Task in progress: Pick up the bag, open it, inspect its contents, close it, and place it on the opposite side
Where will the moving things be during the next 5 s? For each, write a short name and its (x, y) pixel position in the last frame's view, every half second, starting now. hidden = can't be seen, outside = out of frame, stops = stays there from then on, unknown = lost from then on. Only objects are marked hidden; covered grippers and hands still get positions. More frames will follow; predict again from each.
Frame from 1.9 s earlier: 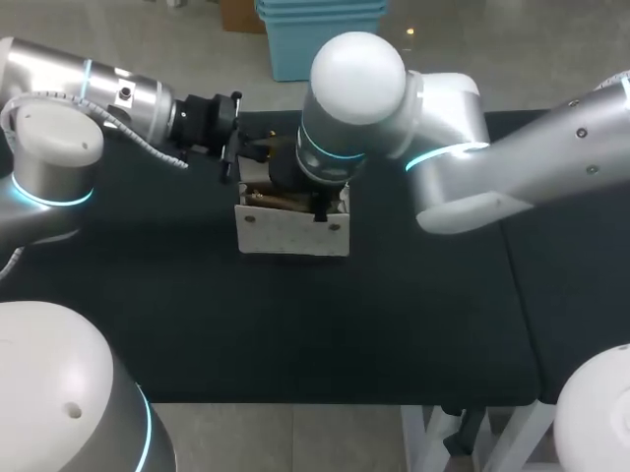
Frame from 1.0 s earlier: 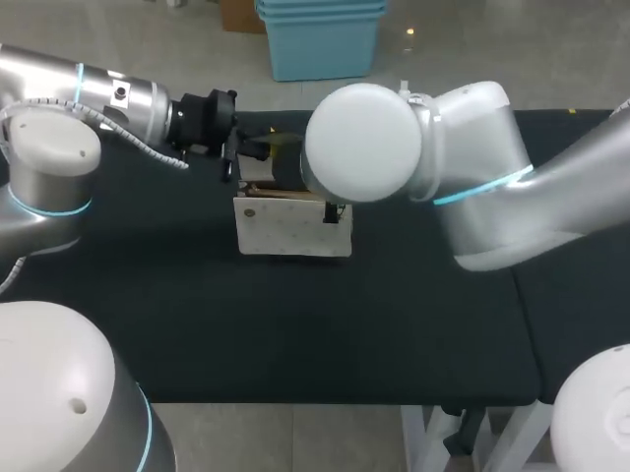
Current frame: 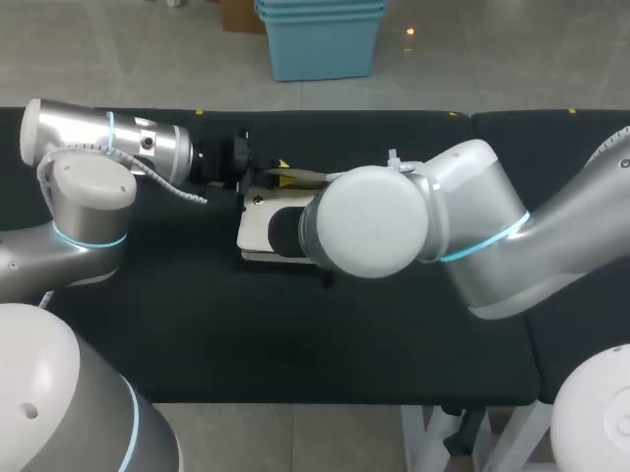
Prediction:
robot's left gripper: (288, 175) (288, 183) (286, 186) (286, 187) (286, 189) (283, 193) (281, 199) (274, 186) (277, 192) (273, 205) (273, 209)
robot's right gripper: (320, 232) (312, 248) (318, 252) (323, 246) stops

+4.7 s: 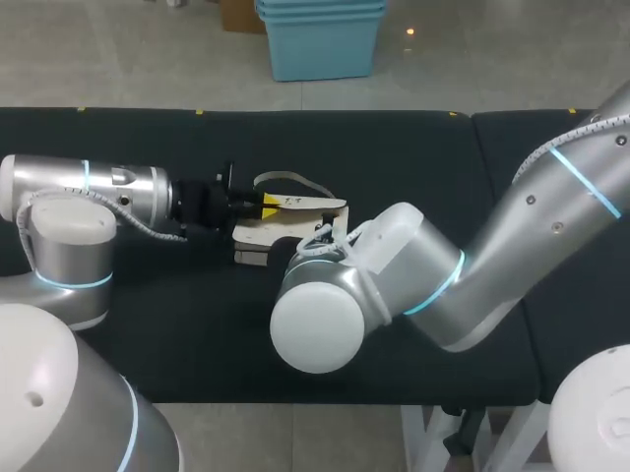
robot's left gripper: (272, 205) (271, 212) (273, 217) (274, 212) (280, 214) (274, 206) (271, 212) (275, 217) (275, 213) (272, 205) (254, 200)

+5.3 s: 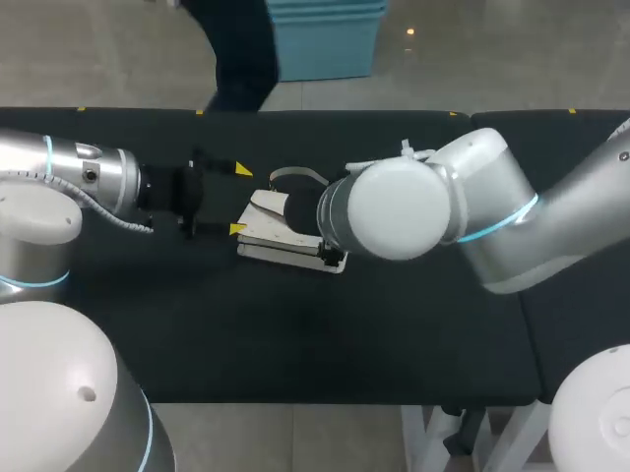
robot's left gripper: (242, 199) (238, 196) (240, 201) (244, 201) (248, 180) (240, 181) (236, 182) (237, 182) (239, 193) (244, 193) (254, 195)
robot's right gripper: (329, 216) (337, 207) (344, 202) (344, 197) (358, 178) (370, 182) (368, 188) (372, 200) (370, 209) (357, 213) (355, 220)

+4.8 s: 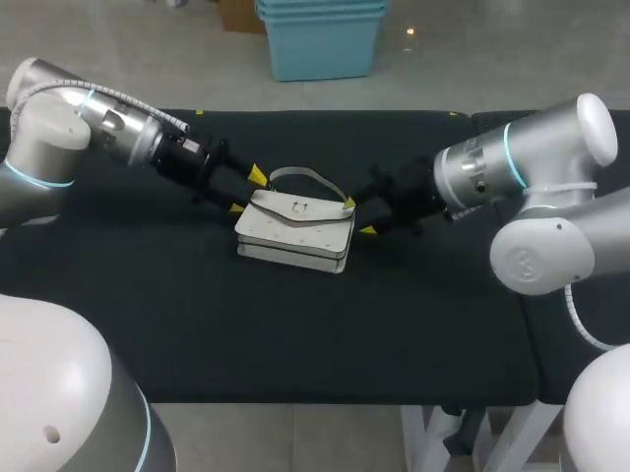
white handbag: (296, 228) (296, 228) (296, 228) (296, 228) (296, 228) (296, 228) (296, 228) (289, 223) (269, 211) (250, 198) (219, 181)
robot's left gripper: (251, 193) (256, 202) (256, 205) (255, 205) (250, 203) (246, 207) (251, 212) (248, 212) (243, 207) (205, 183) (169, 169)
robot's right gripper: (359, 218) (350, 223) (347, 226) (348, 227) (351, 227) (368, 215) (386, 210) (393, 205) (408, 193) (455, 165) (479, 148)

